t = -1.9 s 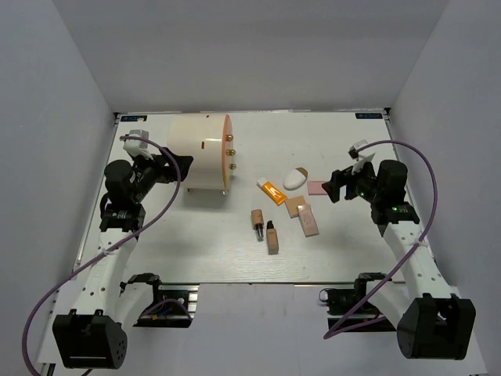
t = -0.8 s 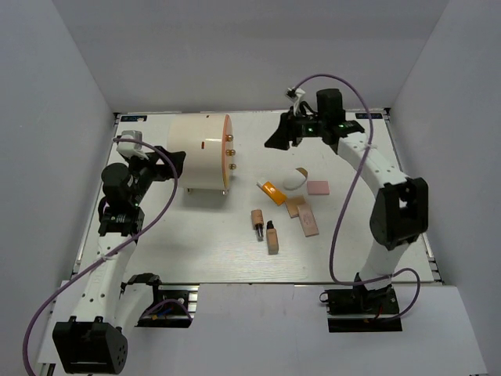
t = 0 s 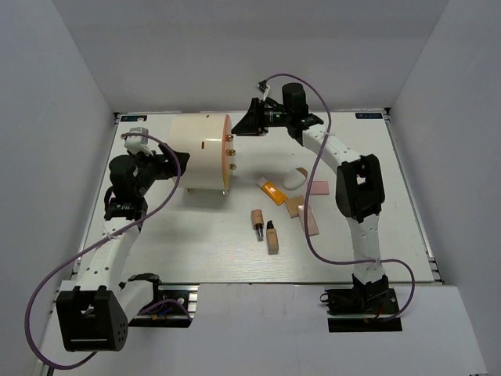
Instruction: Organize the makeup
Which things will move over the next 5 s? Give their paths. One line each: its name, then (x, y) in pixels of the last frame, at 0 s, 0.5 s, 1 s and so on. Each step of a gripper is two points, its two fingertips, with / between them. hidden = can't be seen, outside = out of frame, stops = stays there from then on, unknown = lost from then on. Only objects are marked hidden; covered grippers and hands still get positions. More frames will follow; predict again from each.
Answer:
orange drawer: (217, 142) (217, 142) (217, 142) (220, 142) (231, 142) (236, 143) stops
robot's left gripper: (167, 155)/(188, 154) (168, 155)/(188, 153) (168, 155)/(188, 153) (168, 155)/(188, 153) (169, 155)/(188, 153) (167, 154)/(188, 152) (157, 143)/(166, 143) (197, 173)/(204, 173) (252, 231)/(267, 235) (243, 226)/(267, 229) (248, 222)/(266, 221)
robot's right gripper: (231, 131)/(236, 133) (226, 136)/(230, 138) (227, 137)/(229, 138) (232, 137)/(234, 138) (249, 137)/(250, 138) (253, 139)/(257, 141) (282, 160)/(287, 157) (302, 176)/(314, 171) (310, 176)/(323, 171) (315, 174)/(327, 169) (315, 174)/(326, 170)

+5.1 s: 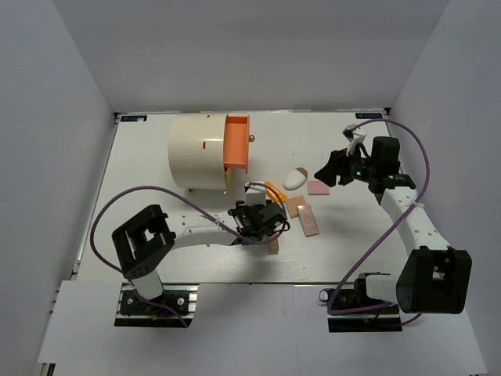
robot's left gripper: (249, 220)/(266, 220) (249, 220)/(262, 219) (250, 219)/(261, 219) (267, 197)/(280, 198) (254, 151)/(268, 151) (228, 118)/(241, 116) (231, 129)/(243, 129) (227, 130)/(244, 130) (218, 127)/(220, 127) (172, 195)/(189, 192) (167, 209)/(184, 205)
robot's right gripper: (315, 174)/(327, 170) (316, 174)/(328, 169) (319, 174)/(330, 170) (319, 174)/(329, 170) (320, 174)/(329, 170) (319, 174)/(329, 170) (319, 174)/(329, 170) (319, 174)/(329, 170) (301, 193)/(306, 189) (278, 226)/(286, 219) (266, 241)/(281, 231)

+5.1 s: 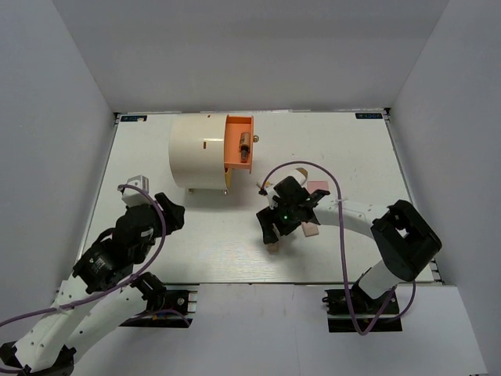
orange drawer: (239, 143) (239, 143) (239, 143) (239, 143) (239, 143) (240, 143) (240, 143) (240, 143) (240, 143) (237, 142) (225, 142)
beige foundation tube with clear cap: (244, 146) (244, 146) (244, 146) (244, 146) (244, 146) (247, 146) (247, 146) (247, 146) (247, 146) (244, 146) (233, 145)
foundation bottle with black cap: (272, 237) (272, 228) (273, 210) hidden (242, 130) (234, 142) (228, 144) (227, 145) (227, 145) (226, 145) (222, 144)
robot's left gripper: (166, 211)/(183, 206) (165, 213)/(181, 208) (164, 214)/(179, 209) (163, 214)/(179, 210) (163, 214)/(179, 209) (163, 214)/(179, 209) (174, 207)/(177, 206) (193, 150)/(210, 147) (166, 133)/(190, 124) (162, 139)/(185, 129) (170, 139)/(191, 130)
robot's right gripper: (265, 242)/(280, 231) (270, 237)/(277, 232) (252, 191)/(258, 183) (226, 134)/(235, 129) (235, 124)/(244, 123) (229, 128)/(242, 126) (228, 126)/(228, 126) (269, 118)/(269, 118) (269, 136)/(269, 136) (261, 142)/(261, 142) (242, 142)/(242, 142)

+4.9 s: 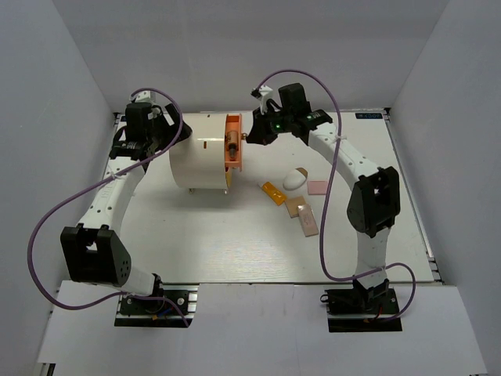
orange drawer: (229, 142) (218, 142) stops
yellow drawer: (218, 153) (218, 153) (218, 153) (218, 153) (218, 153) (218, 153) (218, 153) (225, 153) (237, 153) stops
robot's left gripper: (169, 139)/(190, 130) (172, 139)/(192, 130) (169, 140)/(189, 130) (151, 140)/(173, 128) (152, 151)/(174, 138) (155, 149)/(176, 137) (158, 150)/(178, 138) (160, 152)/(180, 140) (158, 152)/(178, 140) (154, 152)/(175, 140) (170, 178)/(181, 176)
robot's right gripper: (246, 141)/(246, 141) (229, 144)/(229, 144) (235, 156)/(236, 154) (236, 156)/(245, 148) (235, 156)/(241, 151) (231, 153)/(236, 149) (230, 152)/(232, 150) (236, 154)/(238, 152) (252, 155)/(253, 153) (256, 159)/(260, 154) (282, 168)/(293, 162)

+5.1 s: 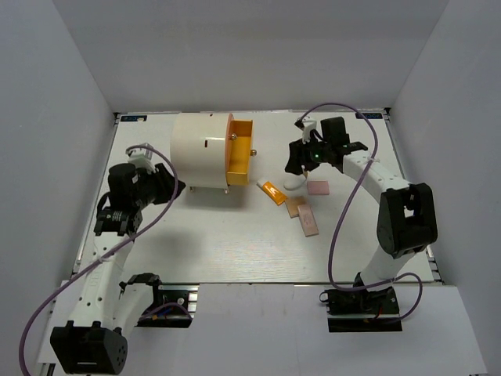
white oval bottle with gold cap: (295, 179) (295, 179) (295, 179) (294, 179) (294, 179) (294, 179) (288, 169) (271, 148) (252, 138) (239, 144) (238, 150)
robot's left gripper: (175, 185)/(184, 183) (177, 191)/(189, 192) (178, 193)/(190, 193) stops
robot's right gripper: (286, 169)/(297, 163) (296, 168)/(316, 170) (289, 169)/(310, 173) (286, 174)/(307, 177) (284, 179)/(304, 182) (286, 178)/(302, 179) (281, 179)/(295, 174) (266, 152)/(275, 141) (239, 140)/(241, 125) (233, 154)/(234, 141) (233, 158)/(234, 144)

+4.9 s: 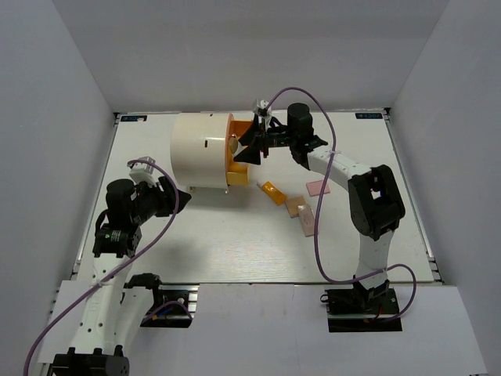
white oval bottle with gold cap: (239, 149) (237, 154) (231, 155) hidden (229, 156) stops
orange tube with white cap: (272, 191) (272, 191) (272, 191) (272, 191) (272, 191) (279, 188) (285, 164) (251, 143) (233, 145) (239, 161) (236, 165)
robot's right gripper: (233, 157)/(234, 144) (234, 156)/(236, 140) (268, 145)/(271, 141) (270, 194)/(282, 182) (268, 196)/(279, 185) (274, 192)/(280, 186) (284, 167)/(289, 164) (249, 146)/(253, 143) (230, 147)/(233, 144) (227, 151)/(235, 143) (238, 135)/(242, 130)

